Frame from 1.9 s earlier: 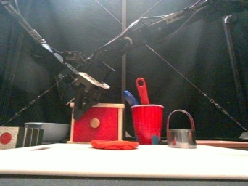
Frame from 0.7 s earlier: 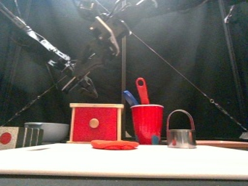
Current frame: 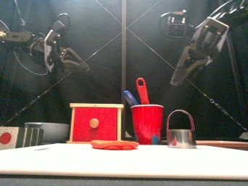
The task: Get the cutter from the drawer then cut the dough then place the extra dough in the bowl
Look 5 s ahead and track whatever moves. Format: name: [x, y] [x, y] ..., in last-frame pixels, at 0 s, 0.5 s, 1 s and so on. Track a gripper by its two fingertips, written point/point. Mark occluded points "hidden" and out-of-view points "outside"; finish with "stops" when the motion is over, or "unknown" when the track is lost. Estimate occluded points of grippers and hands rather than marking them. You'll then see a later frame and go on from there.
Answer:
round metal cutter with handle: [181, 132] [181, 132] [181, 132] [181, 132] [167, 119] [136, 110] [119, 115] [118, 123] [117, 125] stops
robot's left gripper: [85, 65]/[85, 60] [77, 67]/[75, 63] [75, 70]/[73, 66] [74, 72]/[72, 67] [73, 72]/[72, 68] [71, 75]/[70, 71] [71, 75]/[70, 70] [71, 75]/[69, 70] [71, 75]/[69, 71] [71, 75]/[69, 71] [71, 74]/[65, 66]
robot's right gripper: [172, 73]/[170, 80] [196, 98]/[191, 108] [187, 101]/[183, 110] [183, 107]/[180, 114] [171, 98]/[170, 103] [140, 81]/[140, 88] [123, 89]/[123, 96] [122, 93]/[122, 99] [122, 97]/[123, 103] [124, 96]/[124, 105] [141, 68]/[138, 81]

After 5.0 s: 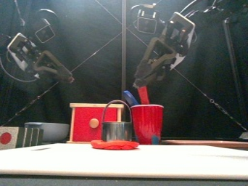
robot's left gripper: [71, 74]/[65, 66] [75, 76]/[66, 66] [83, 85]/[73, 75] [85, 87]/[74, 76] [94, 94]/[83, 84] [99, 97]/[89, 87] [105, 101]/[97, 93] [104, 105]/[98, 98] [104, 106]/[98, 99] [105, 107]/[98, 101] [104, 110]/[98, 105]
robot's right gripper: [141, 68]/[138, 81] [155, 72]/[150, 89] [156, 74]/[152, 91] [157, 82]/[155, 96] [144, 87]/[144, 99] [135, 93]/[138, 103] [128, 97]/[131, 106] [125, 100]/[130, 109] [125, 102]/[129, 110] [127, 108]/[130, 114] [127, 109]/[129, 115]

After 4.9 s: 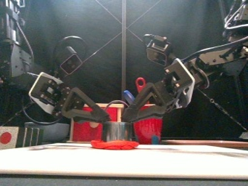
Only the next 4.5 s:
round metal cutter with handle: [117, 125] [117, 126] [117, 128] [117, 129] stops
robot's left gripper: [104, 110]/[98, 104] [103, 112]/[98, 108] [101, 118]/[96, 115] [101, 119]/[96, 116] [99, 127]/[94, 124] [97, 129]/[93, 126] [96, 131]/[92, 129] [98, 128]/[93, 125] [94, 116]/[87, 111] [96, 115]/[89, 110]
robot's right gripper: [126, 109]/[129, 115] [127, 112]/[130, 117] [126, 115]/[129, 120] [126, 118]/[129, 123] [128, 120]/[131, 124] [127, 121]/[130, 126] [127, 122]/[130, 126] [128, 117]/[130, 123] [119, 99]/[123, 109] [118, 101]/[122, 111]

